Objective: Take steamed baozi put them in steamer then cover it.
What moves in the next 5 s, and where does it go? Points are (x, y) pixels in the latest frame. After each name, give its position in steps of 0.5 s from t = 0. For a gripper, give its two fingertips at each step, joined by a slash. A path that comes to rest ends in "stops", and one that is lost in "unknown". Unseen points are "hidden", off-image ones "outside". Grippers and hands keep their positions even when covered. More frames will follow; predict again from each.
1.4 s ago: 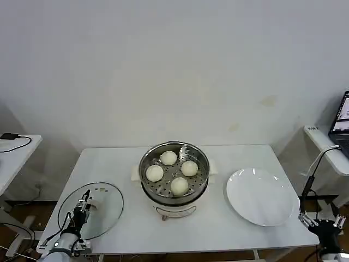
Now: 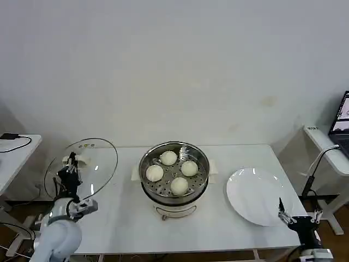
glass lid with white handle: (81, 170) (109, 166) (138, 162) (166, 158) (172, 162) (173, 167) stops
robot's left gripper: (78, 154)/(78, 154) (104, 135)/(104, 135) (146, 136)/(146, 136) (168, 141)/(168, 141) (174, 145)/(174, 145) (176, 149)/(176, 149) (178, 150)/(178, 150) (178, 151)/(178, 151) (177, 150)/(177, 150) (176, 143)/(178, 157) (178, 144)/(180, 158)
robot's right gripper: (284, 195)/(308, 194) (271, 195)/(293, 195) (263, 197)/(284, 196) (258, 199)/(280, 197) (256, 200)/(277, 198) (254, 200)/(275, 198) (253, 200)/(274, 198) (252, 200)/(272, 198) stops

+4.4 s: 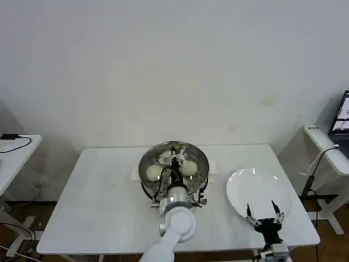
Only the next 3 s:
robot's left gripper: (177, 144)/(178, 158) (178, 144)/(179, 158) (175, 144)/(177, 158) (162, 148)/(168, 162) (114, 153)/(131, 165) (70, 178)/(95, 180) (62, 205)/(87, 204)
robot's right gripper: (249, 201)/(270, 198) (249, 201)/(270, 199) (249, 202)/(269, 199) (248, 202)/(268, 199) (247, 199)/(268, 196) (248, 203)/(269, 199) (242, 207)/(262, 201)

